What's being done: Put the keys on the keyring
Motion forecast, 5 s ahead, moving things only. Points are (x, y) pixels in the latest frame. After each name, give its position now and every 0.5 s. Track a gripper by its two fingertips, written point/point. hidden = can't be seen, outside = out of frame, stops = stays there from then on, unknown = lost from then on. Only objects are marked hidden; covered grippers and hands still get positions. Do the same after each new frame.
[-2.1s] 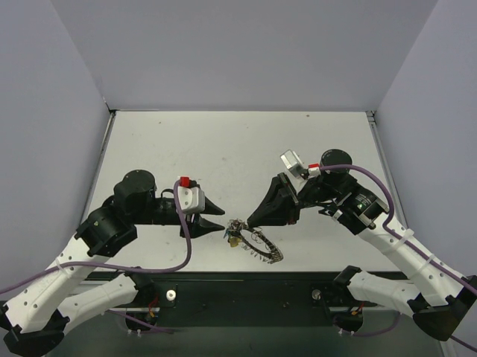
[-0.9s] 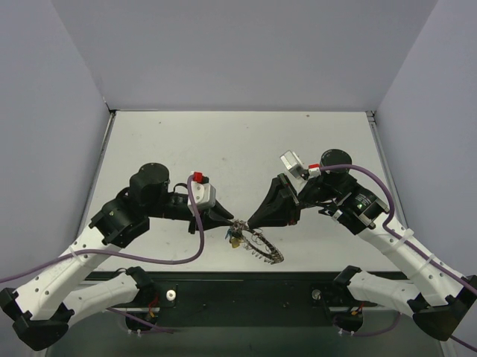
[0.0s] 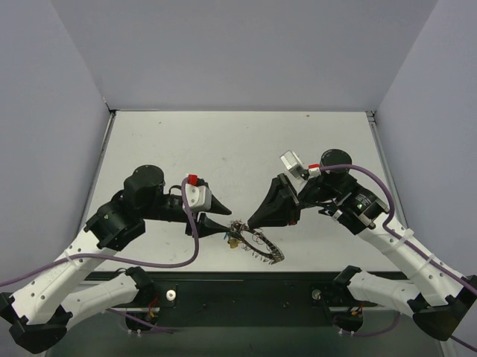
metal keyring disc with tagged keys: (255, 242) (255, 242) (250, 243) (242, 231) (233, 222) (234, 221) (234, 220) (235, 223) (241, 227) stops
robot's left gripper: (231, 213)/(231, 229) (234, 215)/(234, 227) (235, 220)/(235, 220) (222, 208)/(222, 208) (219, 207)/(219, 207) (221, 208)/(221, 208) (222, 208)/(222, 208) (221, 200)/(224, 210) (222, 196)/(224, 212) (228, 209)/(227, 217) (232, 212)/(231, 217)
robot's right gripper: (249, 225)/(248, 221) (249, 225)/(248, 221) (249, 223)/(248, 220) (249, 226)/(243, 202) (238, 222)/(235, 190) (222, 220)/(222, 197) (220, 214)/(220, 206) (220, 215)/(220, 209) (228, 220)/(227, 213) (232, 223)/(231, 216) (232, 223)/(231, 216)

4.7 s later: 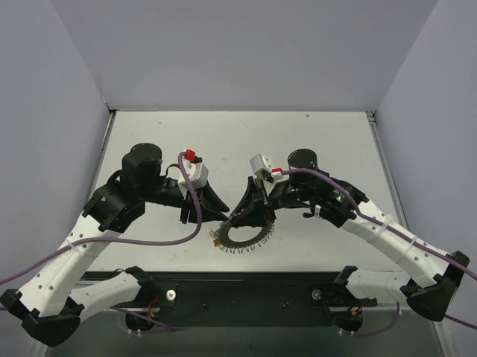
metal keyring disc with tagged keys: (244, 229) (244, 227) (244, 226) (243, 226) (245, 224) (247, 223) (247, 223) (247, 224) (250, 222) (254, 213) (257, 207)
robot's right gripper: (232, 223)/(231, 216) (232, 222)/(231, 215) (232, 220)/(231, 213) (230, 219)/(229, 212) (230, 218)/(229, 212) (234, 216)/(233, 210) (234, 215)/(233, 209) (234, 215)/(234, 209) (235, 214)/(235, 208) (246, 198)/(247, 192) (249, 191)/(251, 185)

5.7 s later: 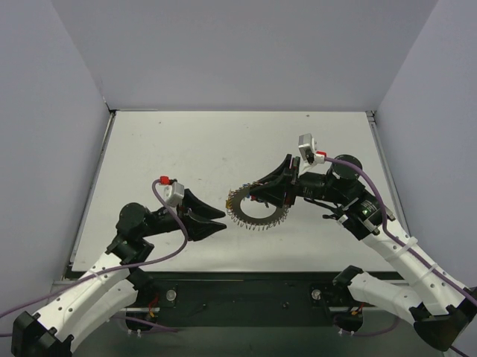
metal keyring disc with tagged keys: (257, 206) (257, 206) (257, 206) (257, 206) (257, 206) (258, 205) (258, 204) (259, 204) (258, 203) (258, 202) (252, 225)
robot's left gripper: (225, 213)/(226, 224) (228, 214)/(229, 222) (229, 212)/(229, 218) (230, 214)/(230, 214) (224, 210)/(224, 210) (221, 207)/(224, 217) (225, 205)/(227, 214) (228, 204)/(230, 211) (231, 207)/(231, 207) (229, 207)/(229, 207) (224, 205)/(224, 205)
robot's right gripper: (251, 190)/(252, 184) (251, 190)/(252, 184) (251, 190)/(252, 184) (251, 190)/(253, 184) (252, 189)/(254, 183) (254, 187)/(255, 182) (254, 187)/(255, 182) (254, 187)/(256, 181) (254, 186)/(256, 181) (255, 184)/(257, 179) (251, 190)/(257, 175)

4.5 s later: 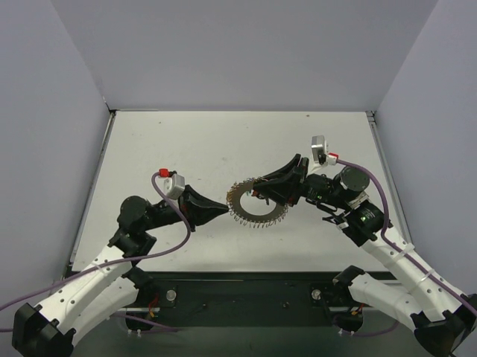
metal keyring disc with tagged keys: (258, 202) (252, 227) (251, 231) stops
robot's left gripper: (228, 207)/(228, 207) (224, 203)/(224, 203) (222, 203)/(222, 203) (222, 201)/(228, 203) (205, 210)/(218, 212) (197, 219)/(209, 221) (203, 216)/(216, 217) (212, 198)/(224, 197) (214, 198)/(225, 197) (215, 200)/(226, 199) (216, 202)/(226, 200)
robot's right gripper: (255, 184)/(256, 179) (250, 192)/(257, 175) (249, 197)/(259, 178) (248, 204)/(267, 197) (270, 211)/(294, 214) (265, 227)/(293, 227) (273, 217)/(299, 219) (262, 206)/(282, 207) (247, 210)/(268, 208) (253, 205)/(267, 204) (248, 204)/(258, 204)

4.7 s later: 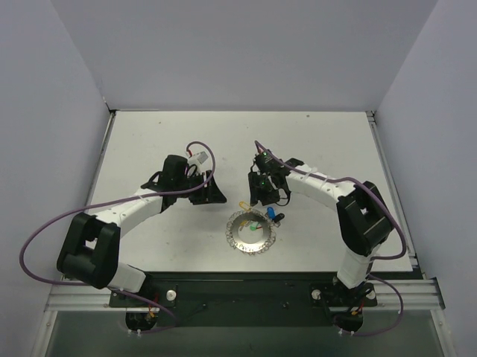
metal keyring disc with tagged keys: (251, 231) (251, 231) (251, 231) (251, 231) (251, 231) (251, 232) (250, 231) (248, 229) (242, 208) (235, 218) (233, 223)
robot's left gripper: (216, 201)/(226, 200) (216, 202)/(226, 201) (215, 205)/(224, 203) (213, 207)/(222, 206) (213, 209)/(222, 207) (213, 209)/(222, 207) (213, 209)/(222, 207) (217, 198)/(225, 198) (225, 183)/(228, 188) (225, 181)/(224, 191) (231, 188)/(228, 198)
robot's right gripper: (252, 205)/(263, 204) (241, 205)/(251, 204) (236, 211)/(246, 208) (242, 213)/(253, 210) (250, 213)/(261, 211) (257, 215)/(266, 213) (258, 215)/(260, 214) (253, 209)/(255, 208) (239, 201)/(240, 200) (235, 197)/(235, 195) (236, 201)/(236, 200)

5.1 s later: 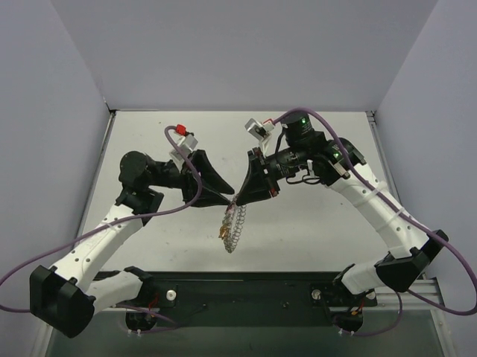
metal keyring disc with tagged keys: (233, 224) (248, 219) (250, 219) (237, 213) (244, 208) (237, 201) (235, 200) (232, 200) (229, 202) stops
key with black tag: hidden hidden hidden (326, 182) hidden (326, 182) (326, 182) (326, 182) (325, 182) (318, 185) (297, 174)
robot's left gripper: (234, 191)/(231, 201) (242, 199)/(240, 204) (242, 202)/(242, 202) (242, 199)/(242, 199) (238, 194)/(238, 194) (230, 185)/(230, 185) (228, 184)/(228, 184) (228, 185)/(228, 185) (228, 185)/(228, 185) (227, 185)/(227, 185) (223, 190)/(223, 190)
robot's right gripper: (236, 202)/(236, 200) (239, 204)/(239, 202) (243, 204)/(243, 202) (246, 200)/(255, 178) (255, 181)/(272, 162) (290, 155)/(313, 159) (308, 166)/(326, 172) (318, 174)/(333, 179) (320, 183)/(327, 185) (322, 184)/(324, 185) (295, 171)/(298, 171)

